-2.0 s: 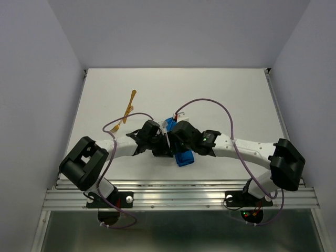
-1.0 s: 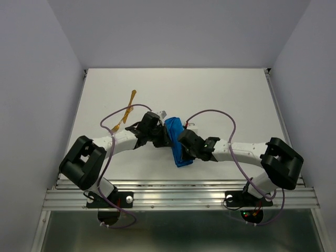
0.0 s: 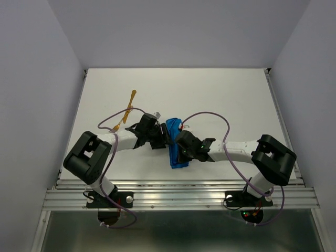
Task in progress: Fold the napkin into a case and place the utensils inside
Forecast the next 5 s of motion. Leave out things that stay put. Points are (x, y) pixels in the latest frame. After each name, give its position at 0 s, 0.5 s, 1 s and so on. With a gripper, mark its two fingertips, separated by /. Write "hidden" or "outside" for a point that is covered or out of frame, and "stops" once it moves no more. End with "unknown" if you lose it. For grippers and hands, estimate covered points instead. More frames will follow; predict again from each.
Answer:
robot's left gripper: (166, 146)/(174, 143) (170, 141)/(176, 139) (174, 139)/(174, 139) (173, 139)/(173, 139) (174, 139)/(174, 139) (174, 139)/(174, 139) (168, 139)/(174, 137) (147, 140)/(153, 137) (138, 137)/(144, 134) stops
robot's right gripper: (177, 158)/(177, 158) (177, 158)/(177, 158) (177, 158)/(177, 158) (179, 144)/(181, 143) (181, 131)/(181, 131) (177, 130)/(177, 130) (177, 122)/(180, 122) (172, 139)/(181, 138) (169, 140)/(179, 139) (170, 141)/(175, 140) (172, 139)/(178, 138)

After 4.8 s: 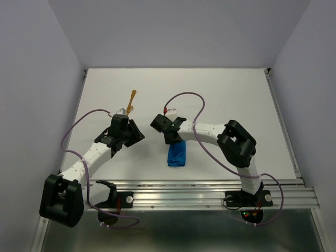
blue napkin: (177, 142) (178, 141) (178, 141) (174, 142) (163, 145) (154, 147) (163, 145) (165, 145) (162, 148) (154, 156) (157, 150)
robot's left gripper: (138, 139)/(143, 136) (138, 139)/(144, 136) (138, 139)/(144, 136) (137, 140)/(143, 137) (128, 133)/(134, 130) (123, 132)/(129, 128) (127, 135)/(132, 132) (128, 135)/(134, 131) (127, 132)/(133, 128) stops
robot's right gripper: (172, 140)/(175, 139) (170, 138)/(176, 137) (172, 139)/(174, 138) (170, 139)/(170, 139) (154, 139)/(154, 139) (149, 141)/(149, 141) (160, 141)/(160, 141) (164, 139)/(164, 139) (158, 144)/(158, 144) (147, 153)/(147, 153) (168, 127)/(172, 128)

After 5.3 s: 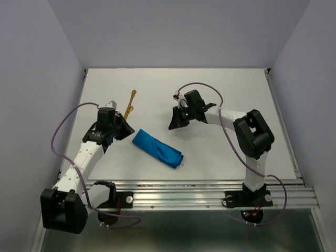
blue napkin: (158, 149) (158, 149) (159, 148) (159, 148) (159, 143) (160, 133) (162, 128) stops
gold fork: (122, 120) (122, 120) (122, 120) (122, 120) hidden (122, 120) (122, 120) (122, 120) (121, 122) (120, 126) (127, 134)
robot's left gripper: (133, 131)/(134, 131) (140, 136)/(140, 136) (143, 136)/(143, 136) (140, 132)/(140, 132) (143, 135)/(143, 135) (149, 115)/(149, 115) (141, 97)/(145, 96) (118, 114)/(128, 112) (116, 120)/(123, 119) (120, 124)/(120, 124) (126, 135)/(126, 135)
robot's right gripper: (168, 129)/(168, 129) (173, 147)/(173, 147) (180, 150)/(180, 150) (170, 151)/(170, 151) (176, 155)/(176, 155) (177, 139)/(177, 139) (169, 126)/(178, 125) (171, 127)/(184, 125) (174, 133)/(187, 131) (175, 136)/(188, 133) (172, 133)/(188, 131)

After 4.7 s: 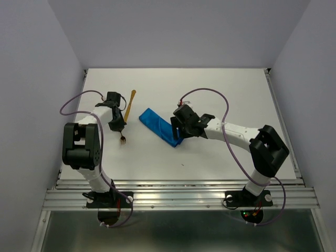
gold fork: (120, 128) (132, 138) (143, 145) (143, 145) (143, 145) (144, 143) (157, 137) (174, 131) (174, 134) (169, 129) (164, 123)
robot's left gripper: (120, 130)/(120, 130) (133, 138)/(133, 138) (137, 144)/(146, 140) (118, 125)/(127, 120) (107, 127)/(116, 122) (109, 132)/(117, 126) (114, 126)/(122, 121) (138, 114)/(144, 111) (142, 113)/(148, 110) stops
robot's right gripper: (175, 135)/(188, 133) (172, 132)/(187, 130) (169, 135)/(185, 132) (148, 141)/(161, 136) (141, 150)/(148, 146) (144, 146)/(144, 146) (157, 132)/(157, 132) (177, 131)/(177, 131) (178, 136)/(178, 136) (172, 132)/(172, 132) (169, 126)/(169, 126)

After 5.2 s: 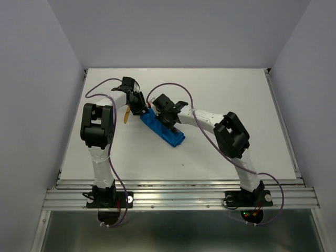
robot's left gripper: (144, 114)/(149, 112) (145, 114)/(150, 112) (145, 114)/(150, 112) (145, 114)/(150, 112) (144, 115)/(152, 111) (140, 106)/(148, 103) (131, 98)/(138, 95) (125, 100)/(130, 98) (125, 103)/(131, 101) (125, 100)/(135, 98) (130, 102)/(135, 101)
robot's right gripper: (168, 125)/(168, 125) (167, 125)/(167, 125) (168, 122)/(168, 122) (168, 122)/(168, 122) (166, 125)/(171, 120) (171, 120)/(180, 113) (178, 126)/(189, 120) stops

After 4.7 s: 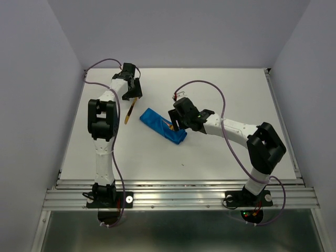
gold knife: (132, 108) (132, 113) (137, 127) (142, 141) (142, 141) (143, 141) (143, 141) (153, 143) stops
robot's left gripper: (129, 100)/(138, 98) (131, 104)/(132, 103) (130, 127)/(131, 126) (134, 140)/(141, 135) (104, 117)/(112, 110) (100, 119)/(108, 112) (102, 120)/(110, 113) (107, 122)/(115, 115) stops
robot's right gripper: (176, 125)/(188, 120) (176, 125)/(188, 120) (176, 126)/(188, 122) (169, 133)/(181, 128) (141, 142)/(150, 136) (136, 140)/(141, 136) (141, 138)/(142, 138) (154, 141)/(154, 141) (151, 142)/(154, 138) (145, 142)/(149, 137) (146, 142)/(147, 141)

